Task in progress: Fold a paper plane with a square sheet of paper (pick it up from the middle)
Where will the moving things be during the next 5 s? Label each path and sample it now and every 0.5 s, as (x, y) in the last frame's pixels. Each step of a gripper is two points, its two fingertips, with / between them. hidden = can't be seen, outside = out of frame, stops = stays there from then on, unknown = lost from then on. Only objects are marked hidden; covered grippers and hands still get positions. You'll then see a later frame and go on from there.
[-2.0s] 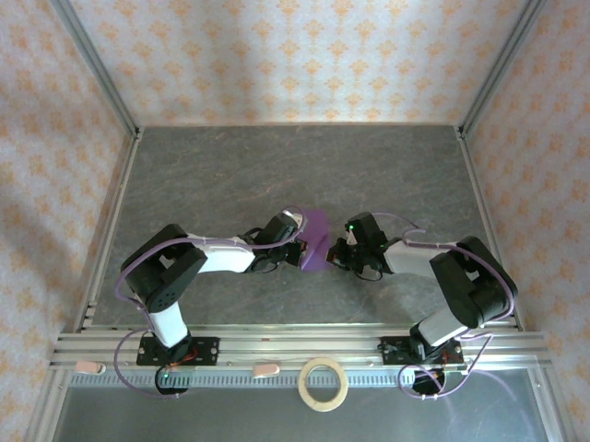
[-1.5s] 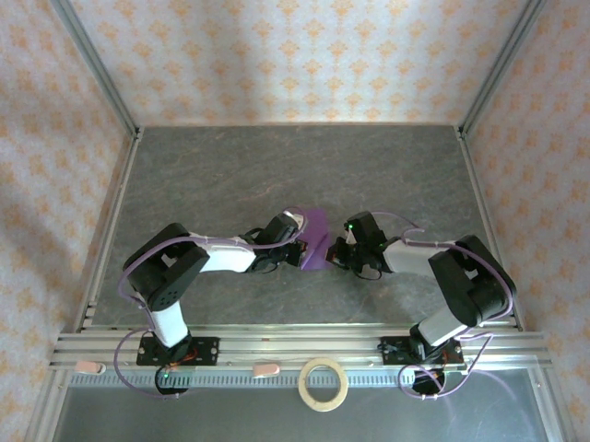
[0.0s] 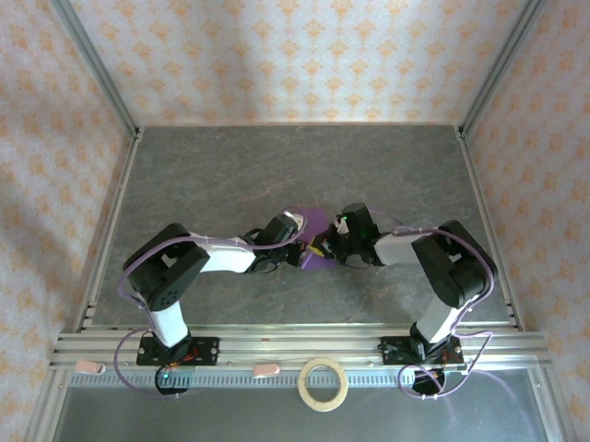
robot's right gripper: (310, 247)/(310, 247) (313, 252)/(313, 252) (315, 243)/(315, 243) (322, 244)/(322, 244) (325, 244)/(325, 244) (322, 239)/(322, 239) (323, 239)/(323, 239) (324, 239)/(324, 239) (316, 242)/(316, 242) stops

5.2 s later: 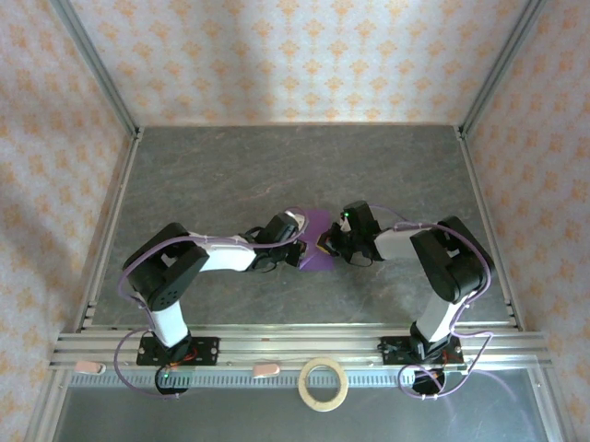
robot's left gripper: (300, 248)/(303, 249) (298, 231)/(304, 233) (321, 247)/(321, 247) (318, 250)/(318, 250) (315, 256)/(316, 256) (312, 261)/(312, 261) (306, 266)/(306, 266) (298, 274)/(298, 274) (311, 259)/(312, 259) (307, 264)/(307, 264) (307, 264)/(308, 264)

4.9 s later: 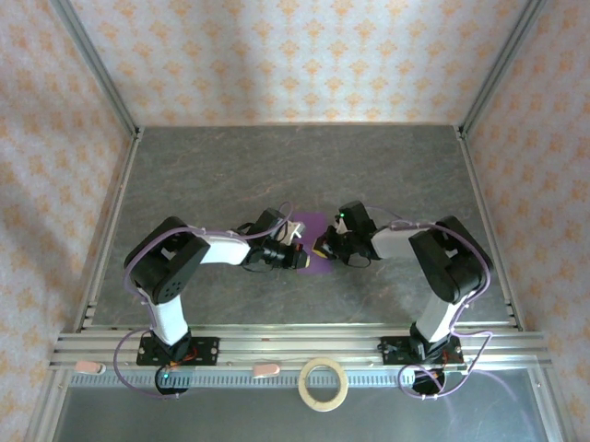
robot's right gripper: (314, 250)/(314, 250) (325, 238)/(325, 238) (318, 246)/(318, 246) (326, 239)/(326, 239) (315, 241)/(315, 241) (328, 223)/(328, 223) (325, 241)/(325, 241) (331, 238)/(331, 238) (321, 229)/(321, 229) (315, 242)/(315, 242) (315, 246)/(315, 246)

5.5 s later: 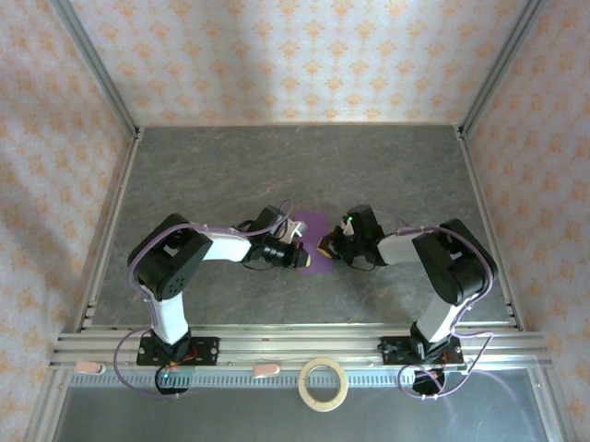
robot's right gripper: (319, 248)/(319, 248) (334, 237)/(334, 237) (317, 243)/(317, 243) (321, 236)/(321, 236) (319, 248)/(319, 248) (326, 243)/(326, 243) (316, 248)/(316, 248) (313, 245)/(313, 245) (313, 245)/(313, 245) (316, 235)/(322, 237) (312, 239)/(312, 239)

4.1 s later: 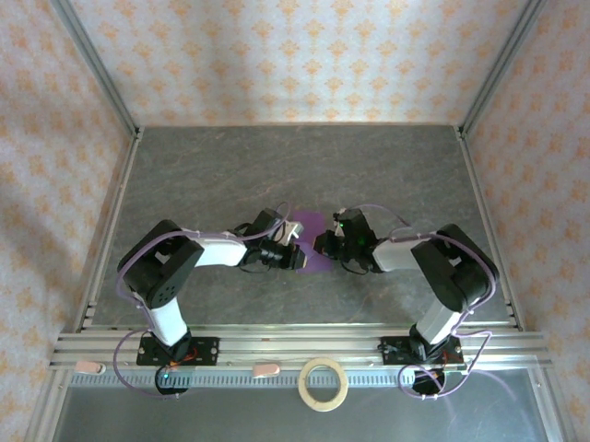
robot's left gripper: (303, 263)/(305, 263) (307, 257)/(309, 257) (301, 256)/(301, 256) (301, 264)/(301, 264) (302, 266)/(302, 266) (302, 265)/(302, 265) (304, 263)/(304, 263) (305, 256)/(305, 256) (309, 240)/(310, 240) stops
robot's right gripper: (314, 245)/(315, 246) (316, 234)/(321, 236) (310, 241)/(310, 241) (310, 246)/(310, 246) (308, 245)/(310, 246) (310, 245)/(310, 245) (310, 245)/(310, 245) (311, 231)/(319, 236) (320, 254)/(329, 261) (314, 254)/(325, 262) (312, 239)/(322, 248)

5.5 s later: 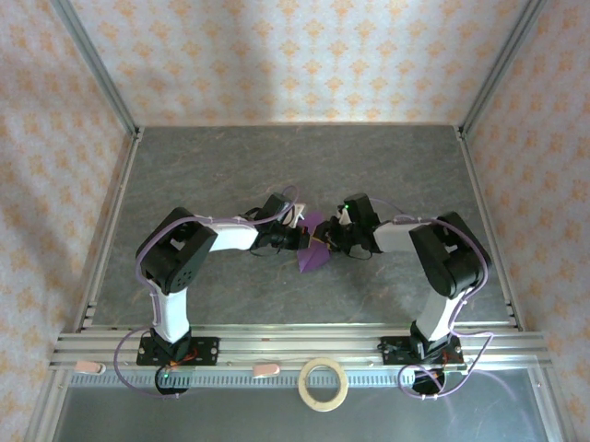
purple paper sheet: (313, 240) (317, 234) (337, 214) (337, 231) (313, 240) (313, 241) (313, 242) (313, 242) (314, 240) (316, 239) (310, 243)
robot's left gripper: (308, 243)/(309, 243) (307, 239)/(311, 239) (252, 213)/(259, 211) (208, 228)/(215, 223) (216, 231)/(225, 225) (262, 245)/(269, 241) (286, 245)/(295, 240) (296, 248)/(304, 243) (302, 248)/(304, 247) (305, 244)/(305, 244) (298, 249)/(298, 249)
robot's right gripper: (313, 237)/(317, 240) (321, 230)/(321, 230) (352, 211)/(352, 211) (333, 229)/(333, 229) (286, 235)/(305, 234) (319, 246)/(319, 246) (326, 254)/(326, 254) (326, 253)/(326, 253) (326, 253)/(326, 253) (326, 249)/(331, 252) (323, 257)/(333, 255)

